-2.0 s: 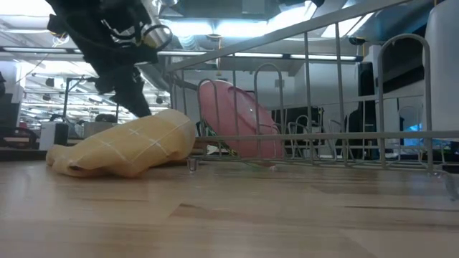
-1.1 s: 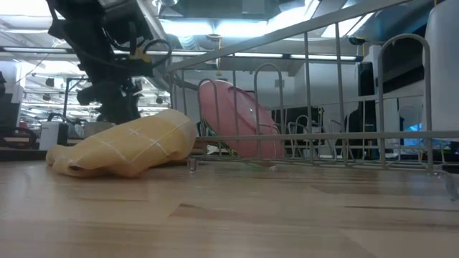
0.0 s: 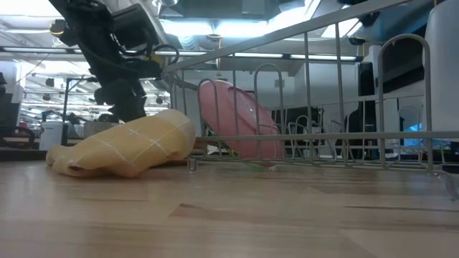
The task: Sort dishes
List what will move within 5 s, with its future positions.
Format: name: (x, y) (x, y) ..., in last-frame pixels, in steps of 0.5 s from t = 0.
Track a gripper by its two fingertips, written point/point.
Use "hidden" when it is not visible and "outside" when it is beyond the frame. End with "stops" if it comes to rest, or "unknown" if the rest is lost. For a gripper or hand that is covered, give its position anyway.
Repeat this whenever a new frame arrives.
yellow checked cloth: (129, 145) (130, 146) (137, 146) (139, 146) (139, 146) (139, 146) (139, 146) (139, 146) (142, 146) (145, 147) (147, 147)
robot's left gripper: (148, 133)/(146, 135) (147, 135)/(144, 138) (147, 150)/(144, 152) (146, 149)/(144, 151) (147, 131)/(147, 131) (139, 133)/(138, 135) (137, 138)/(134, 140) (145, 138)/(142, 142) (146, 140)/(143, 143) (155, 146)/(152, 150) (155, 147)/(155, 147)
robot's right gripper: outside/(336, 2) (325, 24)/(321, 37) stops

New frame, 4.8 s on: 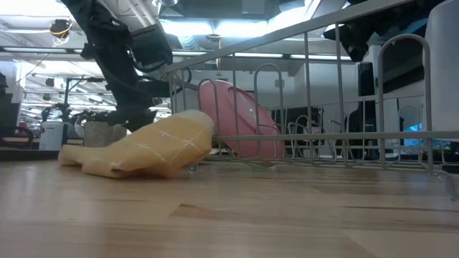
peach plate: hidden (159, 136) (177, 79) (196, 23) (218, 15) (244, 41) (270, 66) (269, 66) (269, 69) (266, 73) (262, 96)
robot's left gripper: (155, 148)/(154, 148) (166, 127)/(166, 127) (172, 62)/(172, 62) outside outside outside (274, 5)/(274, 5) outside (276, 11)/(276, 11) (269, 26)/(269, 25) (246, 60)/(247, 58)
robot's right gripper: (327, 23)/(322, 36) (328, 22)/(323, 35) (328, 22)/(323, 35) (329, 22)/(323, 35) (327, 24)/(321, 35) (327, 26)/(321, 36) (328, 27)/(322, 37) (329, 30)/(323, 39) (329, 30)/(323, 40) (322, 32)/(316, 42) (303, 44)/(298, 53)

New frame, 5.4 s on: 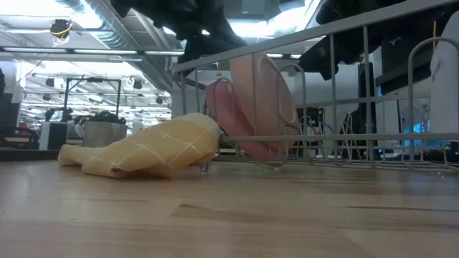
peach plate: (265, 102) (263, 111) (261, 120) stops
robot's left gripper: (242, 67)/(244, 64) (222, 89)/(229, 77) (188, 79)/(193, 68) (141, 121)/(142, 122) (144, 149)/(142, 155) (147, 146)/(146, 153) (144, 141)/(143, 148) (156, 138)/(157, 145) (158, 138)/(159, 145) (158, 145)/(158, 151) (157, 145)/(158, 151)
robot's right gripper: (297, 62)/(293, 70) (296, 60)/(292, 67) (297, 61)/(293, 68) (297, 61)/(293, 68) (298, 63)/(294, 71) (298, 64)/(294, 71) (298, 64)/(294, 71) (298, 64)/(294, 71) (300, 67)/(296, 74) (302, 58)/(298, 66) (308, 47)/(303, 55)

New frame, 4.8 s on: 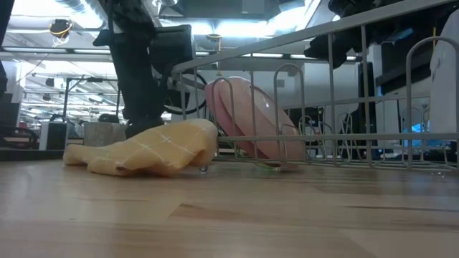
robot's left gripper: (154, 147)/(155, 154) (162, 135)/(163, 143) (159, 135)/(160, 143) (155, 137)/(158, 148) (160, 135)/(163, 144) (167, 133)/(170, 141) (160, 139)/(162, 147) (158, 142)/(161, 151) (160, 141)/(161, 150) (159, 143)/(158, 151) (159, 147)/(159, 147)
robot's right gripper: (308, 47)/(303, 55) (309, 49)/(304, 57) (311, 53)/(306, 61) stops

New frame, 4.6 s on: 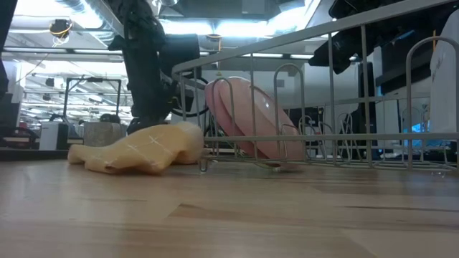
beige plate: hidden hidden hidden (162, 138) (167, 132) (169, 130) (169, 130) (169, 130) (173, 126) hidden hidden
robot's left gripper: (159, 144)/(158, 150) (158, 147)/(158, 147) (162, 135)/(162, 135) (160, 121)/(160, 121) (165, 107)/(165, 107) (166, 106)/(166, 106) (167, 106)/(167, 106) (167, 106)/(167, 106) (176, 97)/(176, 97) (170, 100)/(170, 100) (130, 137)/(129, 139)
robot's right gripper: (312, 56)/(307, 64) (312, 56)/(307, 64) (310, 53)/(305, 61) (299, 48)/(296, 52) (289, 56)/(287, 57) (252, 64)/(251, 66) (230, 69)/(227, 71) (214, 94)/(212, 95) (205, 94)/(203, 94) stops

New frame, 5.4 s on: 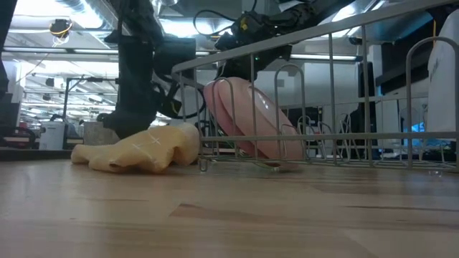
peach plate: (259, 122) (259, 122) (259, 122) (259, 122) (259, 122) (259, 122) (258, 122) (255, 122) (247, 122) stops
beige plate: hidden hidden hidden hidden hidden hidden hidden (171, 139) (173, 137) (176, 135) (178, 133)
pink plate: (244, 121) (244, 121) (244, 121) (244, 121) (244, 121) (244, 121) (243, 121) (240, 122) (233, 121) stops
robot's left gripper: (140, 151)/(136, 157) (142, 138)/(138, 144) (158, 142)/(156, 148) (164, 144)/(163, 149) (166, 154)/(163, 159) (165, 153)/(165, 154) (169, 145)/(169, 145) (171, 123)/(171, 123) (172, 121)/(172, 121) (172, 121)/(172, 121) (176, 118)/(176, 118)
robot's right gripper: (205, 98)/(204, 98) (205, 98)/(204, 98) (207, 100)/(206, 100) (207, 100)/(206, 101) (207, 101)/(206, 101) (207, 100)/(206, 101) (207, 100)/(206, 100) (205, 98)/(203, 98) (208, 100)/(208, 99) (216, 80)/(216, 80) (229, 68)/(229, 70)

